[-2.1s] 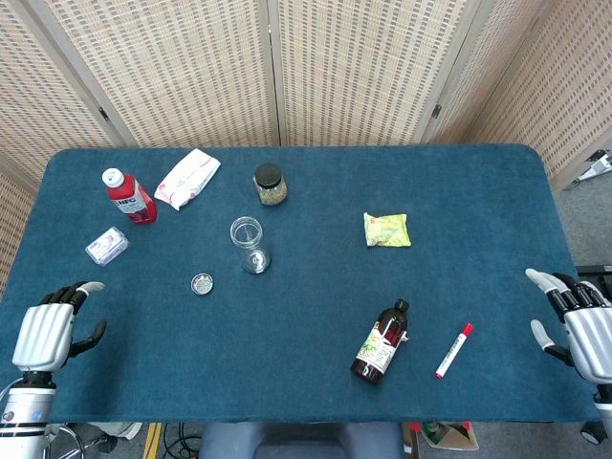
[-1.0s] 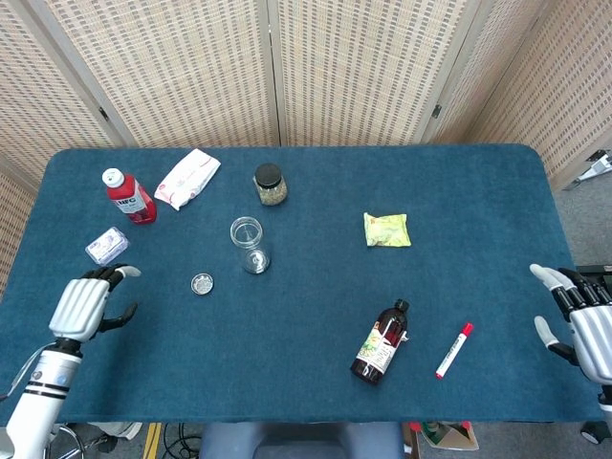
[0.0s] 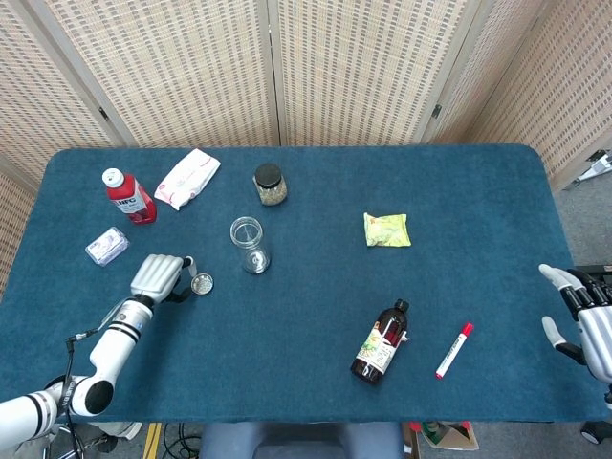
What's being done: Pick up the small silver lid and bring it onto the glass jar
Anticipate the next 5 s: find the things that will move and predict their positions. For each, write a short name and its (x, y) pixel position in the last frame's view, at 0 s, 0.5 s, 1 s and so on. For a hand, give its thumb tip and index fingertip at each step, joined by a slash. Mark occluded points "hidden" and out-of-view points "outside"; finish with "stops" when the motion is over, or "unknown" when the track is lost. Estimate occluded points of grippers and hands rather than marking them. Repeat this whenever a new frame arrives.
small silver lid: (202, 284) (202, 284) (202, 284) (202, 284) (201, 283) (198, 277) (200, 261) (213, 241) (236, 231) (248, 229) (244, 229)
left hand: (190, 290)/(194, 274) (199, 290)/(203, 277) (203, 290)/(204, 277) (205, 289)/(205, 277) (204, 286)/(203, 277) (199, 279)/(198, 271) (199, 262)/(200, 254) (212, 240)/(213, 233) (236, 230)/(237, 224) (249, 229)/(251, 222) (246, 227)/(246, 221)
right hand: (545, 318)/(540, 266) (548, 317)/(543, 266) (550, 318)/(546, 266) (553, 319)/(549, 267) (554, 320)/(551, 268) (554, 321)/(549, 269) (550, 321)/(545, 269) (548, 322)/(543, 270) (555, 323)/(551, 271) (561, 324)/(558, 271) (563, 325)/(561, 273)

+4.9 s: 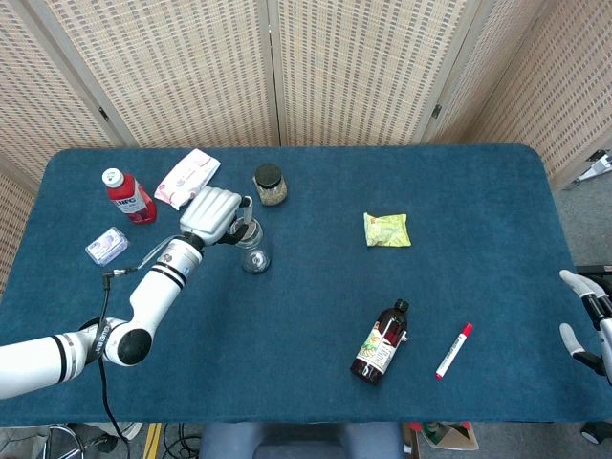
left hand: (246, 227)/(247, 221) (245, 229)/(246, 224) (247, 232)/(249, 225) (247, 236)/(254, 217) (243, 241)/(254, 216) (242, 244)/(254, 224) (242, 245)/(254, 227) (244, 245)/(257, 229) (242, 242)/(255, 228) (237, 241)/(249, 223) (235, 243)/(247, 226)

